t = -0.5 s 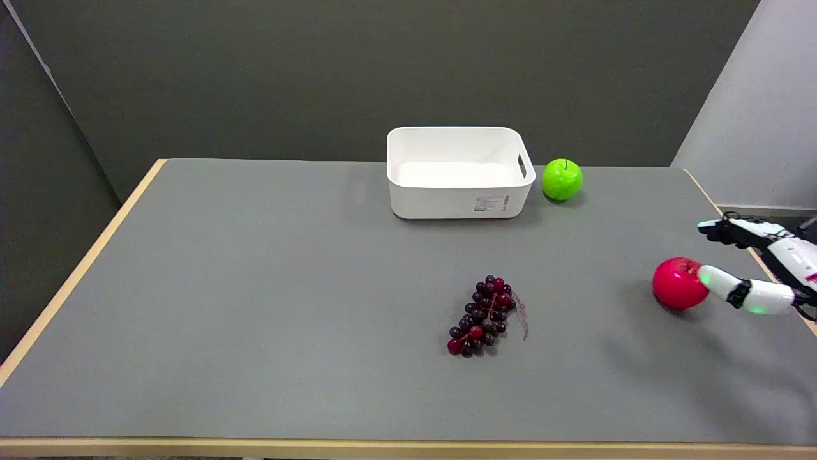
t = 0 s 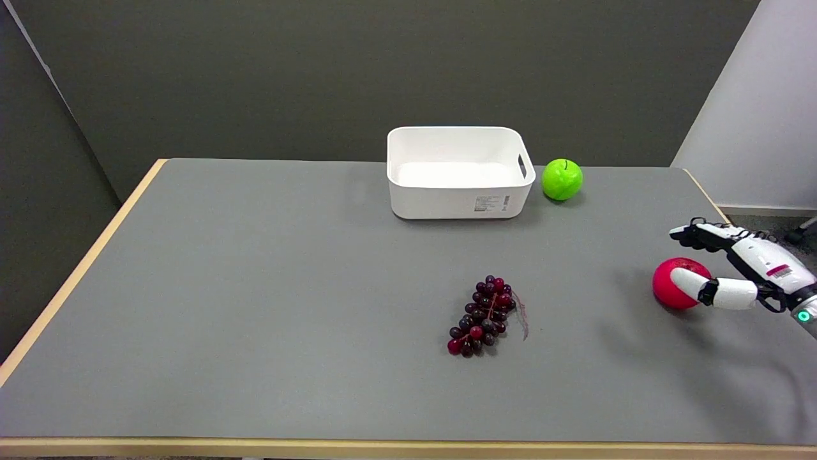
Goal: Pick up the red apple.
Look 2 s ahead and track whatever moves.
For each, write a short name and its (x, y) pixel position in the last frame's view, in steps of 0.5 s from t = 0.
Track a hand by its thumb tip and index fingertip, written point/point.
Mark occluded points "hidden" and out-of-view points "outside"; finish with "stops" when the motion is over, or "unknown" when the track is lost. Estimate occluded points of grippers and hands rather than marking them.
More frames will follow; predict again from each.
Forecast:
red apple: (680, 284) (680, 284) (680, 285) (666, 261) (646, 194)
white robot hand: (673, 273)/(671, 233) (661, 291)/(661, 250) (655, 305)/(656, 258) (635, 291)/(649, 232) (613, 229)/(629, 164)

